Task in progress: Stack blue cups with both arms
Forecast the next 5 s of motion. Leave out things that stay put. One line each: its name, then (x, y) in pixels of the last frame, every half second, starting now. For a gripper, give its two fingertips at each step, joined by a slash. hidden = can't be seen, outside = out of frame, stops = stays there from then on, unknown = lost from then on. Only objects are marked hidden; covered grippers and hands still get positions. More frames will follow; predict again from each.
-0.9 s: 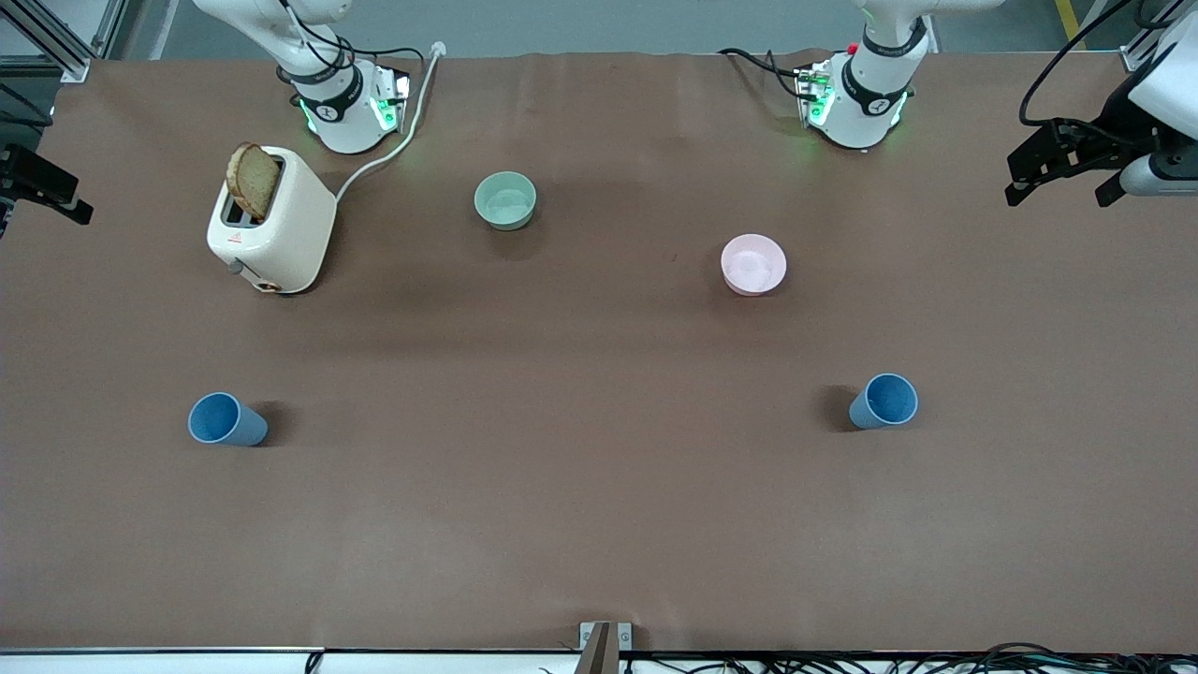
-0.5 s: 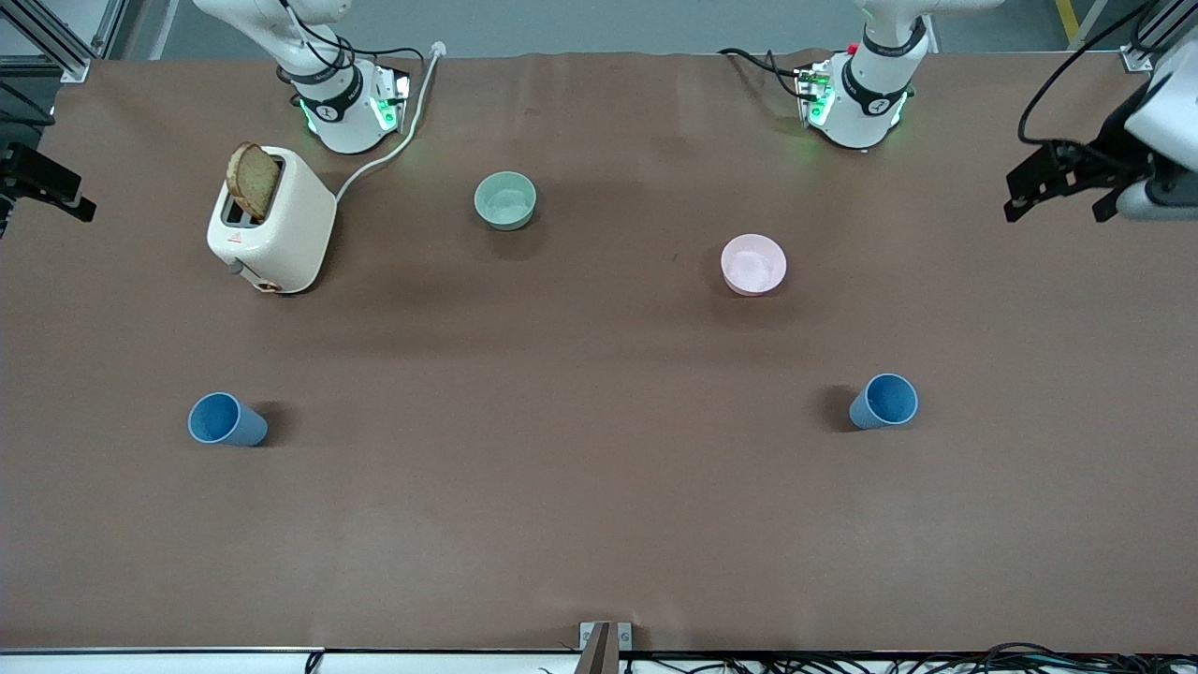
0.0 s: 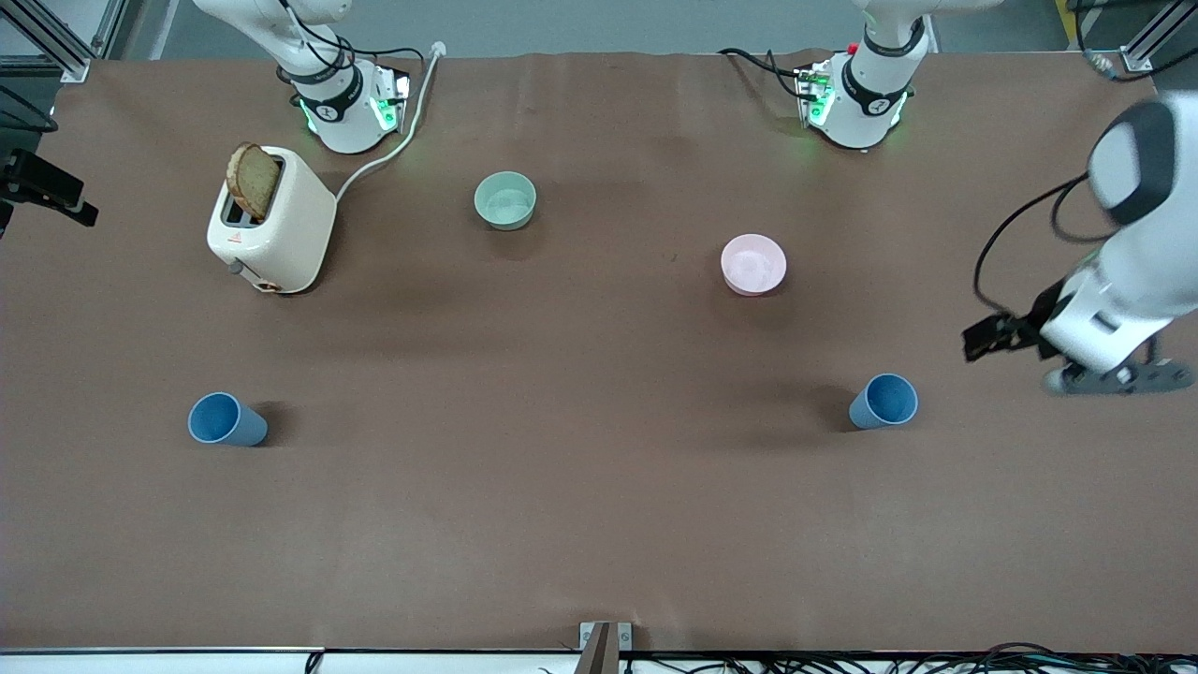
blue cup: (884, 401) (884, 401) (882, 401) (859, 401) (678, 350) (597, 326) stops
blue cup: (227, 419) (227, 419) (227, 419) (227, 419) (227, 419) (227, 420) (227, 421) (270, 387) (441, 336) (510, 323) (563, 317)
robot's left gripper: (969, 356)/(1037, 354) (906, 396)/(960, 394) (892, 399)/(915, 399) (880, 404)/(883, 404) (696, 342)/(698, 342) (613, 321)/(616, 320) (598, 341)/(622, 334) (705, 363)/(764, 341) (889, 367)/(958, 357) (1010, 328)/(1092, 327) (1034, 280)/(1121, 285)
robot's right gripper: (13, 217)/(92, 219) (53, 311)/(122, 316) (114, 376)/(172, 383) (144, 395)/(197, 403) (176, 418)/(223, 424) (200, 425)/(211, 426) (204, 424)/(206, 424) (242, 391)/(244, 391) (423, 338)/(425, 338) (528, 322)/(531, 323) (571, 305)/(574, 305)

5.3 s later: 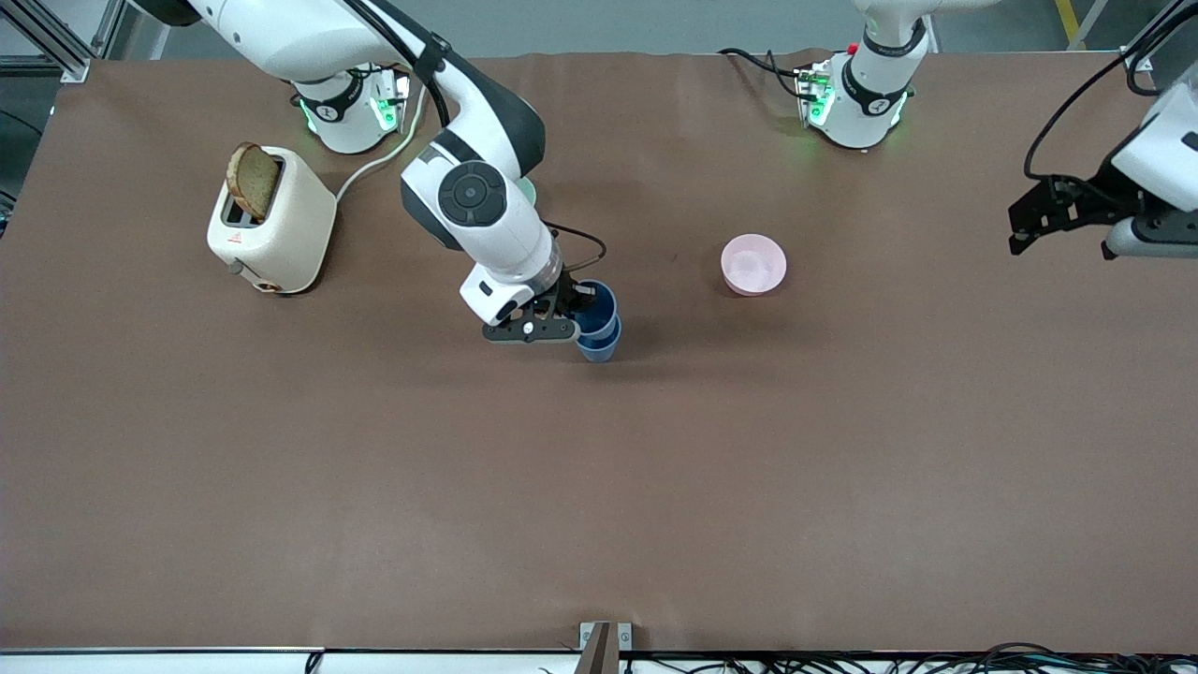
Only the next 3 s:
robot's left gripper: (1015, 249)/(1100, 253) (1008, 213)/(1092, 216) (1014, 209)/(1097, 212) (1013, 214)/(1096, 216) (1015, 224)/(1097, 227) stops
robot's right gripper: (567, 316)/(570, 316) (565, 324)/(568, 324) (552, 328)/(575, 327) (457, 338)/(517, 342) (269, 330)/(336, 343) (89, 261)/(165, 269) outside/(77, 209)

